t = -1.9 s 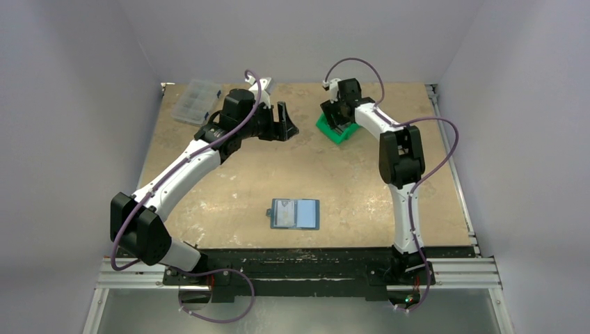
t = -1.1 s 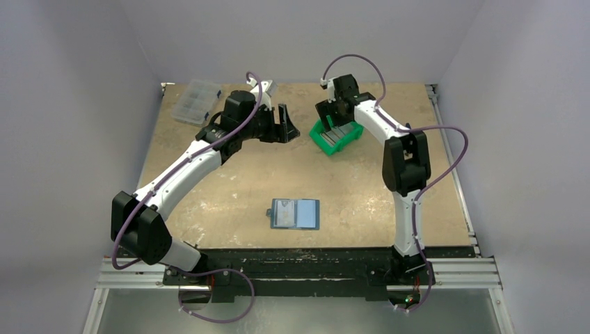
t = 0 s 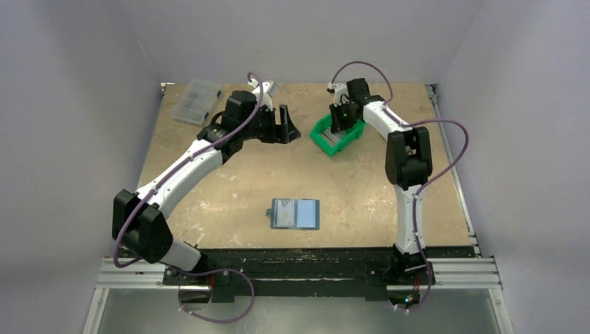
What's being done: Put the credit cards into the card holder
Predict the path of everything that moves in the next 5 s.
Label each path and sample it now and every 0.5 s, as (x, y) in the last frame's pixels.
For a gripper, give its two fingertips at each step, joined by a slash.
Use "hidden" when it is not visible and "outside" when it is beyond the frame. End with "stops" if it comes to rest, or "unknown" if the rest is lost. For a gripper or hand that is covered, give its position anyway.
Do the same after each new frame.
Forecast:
silver card with black stripe: (333, 137) (333, 137) (333, 136) (335, 134) (333, 140) (323, 165) (313, 191) (306, 211) (305, 215) stops
robot's left gripper: (284, 132)/(300, 133) (284, 132)/(300, 134) (285, 132)/(301, 134) (285, 132)/(301, 133) (286, 132)/(301, 133) (286, 134)/(302, 136) (286, 177)/(296, 178) (279, 207)/(284, 207) (275, 211)/(279, 211) stops
robot's right gripper: (331, 131)/(331, 131) (326, 137)/(342, 130) (328, 134)/(336, 129) (329, 132)/(334, 129) (336, 120)/(336, 120) (344, 120)/(344, 120) (325, 154)/(325, 154) (305, 204)/(305, 204) (305, 208)/(305, 208) stops

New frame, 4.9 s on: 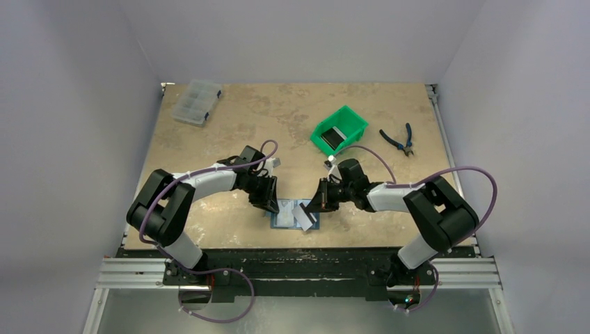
silver card with black stripe: (305, 217) (296, 211) (292, 208) (292, 207) (292, 206) (292, 205) (292, 204) (292, 204) (290, 205) stops
robot's right gripper: (305, 210)/(305, 210) (300, 204)/(300, 204) (299, 201)/(299, 201) (299, 199)/(299, 199) (299, 198)/(299, 198) (299, 197)/(299, 197) (299, 195)/(299, 195) (298, 196)/(298, 196) (296, 199)/(296, 199) (291, 204)/(294, 204) (292, 208)/(298, 207)

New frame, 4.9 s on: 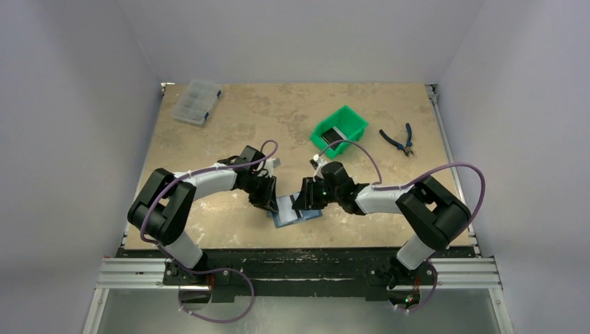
robot's left gripper: (276, 211)/(278, 212) (276, 212)/(278, 212) (271, 207)/(277, 208) (280, 143)/(295, 147) (278, 157)/(293, 161) stops
robot's right gripper: (292, 207)/(298, 207) (286, 213)/(291, 212) (287, 207)/(299, 202) (324, 122)/(346, 117) (325, 134)/(343, 125) (327, 141)/(344, 131) (330, 138)/(341, 132) (332, 125)/(344, 119) (329, 132)/(343, 128) (329, 138)/(344, 133) (326, 142)/(341, 135)

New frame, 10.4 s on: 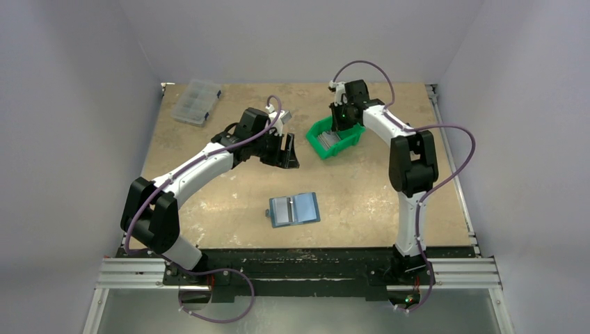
black card: (329, 139) (330, 138) (330, 138) (330, 138) (331, 138) (334, 137) (334, 137) (334, 136) (334, 131) (330, 119) (320, 137)
robot's left gripper: (285, 161)/(299, 165) (285, 161)/(299, 165) (285, 161)/(299, 165) (286, 161)/(299, 165) (286, 161)/(299, 165) (286, 161)/(299, 165) (286, 161)/(299, 165) (286, 161)/(299, 165) (286, 161)/(299, 165) (286, 162)/(299, 165) (295, 170)/(304, 169)
robot's right gripper: (333, 128)/(333, 128) (341, 123)/(341, 123) (329, 129)/(345, 125) (326, 134)/(337, 131) (327, 133)/(332, 132) (325, 137)/(344, 131) (329, 134)/(337, 131) (326, 134)/(332, 132) (334, 127)/(334, 127) (342, 100)/(342, 100) (316, 156)/(316, 156)

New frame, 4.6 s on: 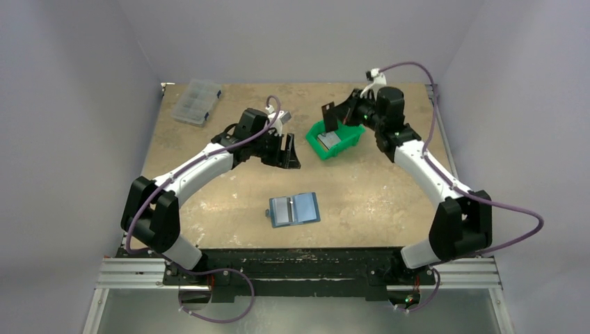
black card: (329, 116) (316, 144) (304, 171) (288, 200) (287, 210) (290, 214) (291, 211) (292, 209) (293, 209) (293, 211) (291, 213)
robot's left gripper: (287, 162)/(300, 165) (296, 176)/(303, 173) (302, 177)/(302, 177) (284, 204)/(284, 204) (286, 216)/(286, 216) (288, 218)/(288, 218) (291, 212)/(291, 212) (292, 214)/(292, 214) (293, 213)/(293, 213) (291, 210)/(299, 207) (287, 211)/(294, 209)
robot's right gripper: (331, 110)/(331, 110) (311, 160)/(311, 160) (307, 164)/(307, 164) (308, 191)/(308, 191) (309, 204)/(309, 204) (309, 203)/(309, 203) (308, 203)/(308, 203) (307, 202)/(307, 202) (307, 202)/(307, 202) (314, 204)/(314, 204) (316, 207)/(317, 207)

